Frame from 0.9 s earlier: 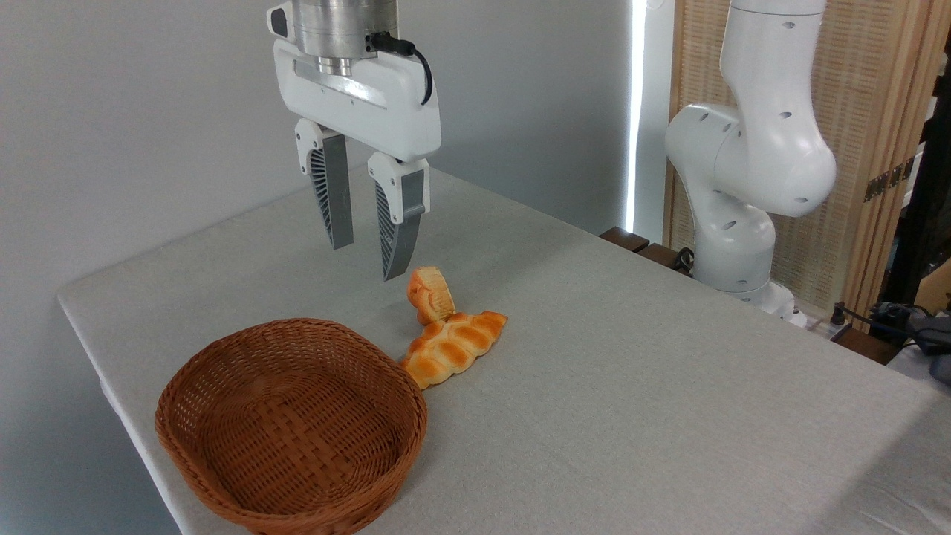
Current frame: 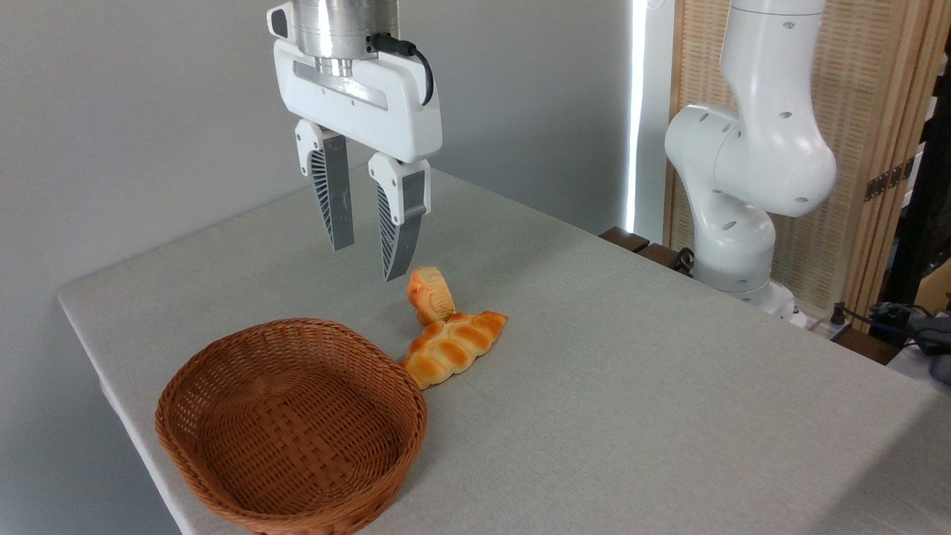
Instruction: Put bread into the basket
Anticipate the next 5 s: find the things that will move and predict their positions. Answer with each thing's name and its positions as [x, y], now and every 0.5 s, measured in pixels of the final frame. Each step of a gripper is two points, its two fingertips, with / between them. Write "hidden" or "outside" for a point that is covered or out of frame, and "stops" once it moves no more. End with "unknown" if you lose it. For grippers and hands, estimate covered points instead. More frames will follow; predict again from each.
robot gripper: [343, 247]/[394, 278] [345, 247]/[397, 278] [374, 245]/[421, 274] [401, 245]/[437, 273] [438, 253]/[453, 281] [443, 265]/[455, 291] [439, 270]/[451, 297] [435, 276]/[446, 303] [435, 281]/[443, 307] [435, 285]/[440, 304] [431, 283]/[436, 300]

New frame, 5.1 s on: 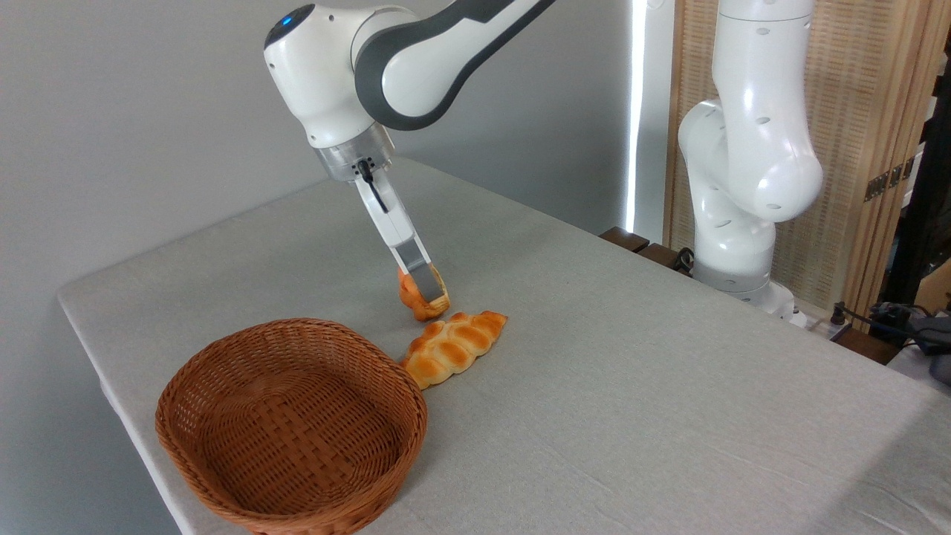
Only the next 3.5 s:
orange muffin-shaped bread: [423, 291] [379, 270] [330, 276] [287, 308] [288, 316] [307, 347] [312, 354] [312, 354]
robot gripper: [429, 282]/[435, 299] [385, 263]/[394, 280] [335, 269]/[348, 287] [291, 302]/[308, 322] [290, 305]/[311, 331] [284, 298]/[313, 333] [280, 287]/[312, 326] [295, 258]/[333, 293]

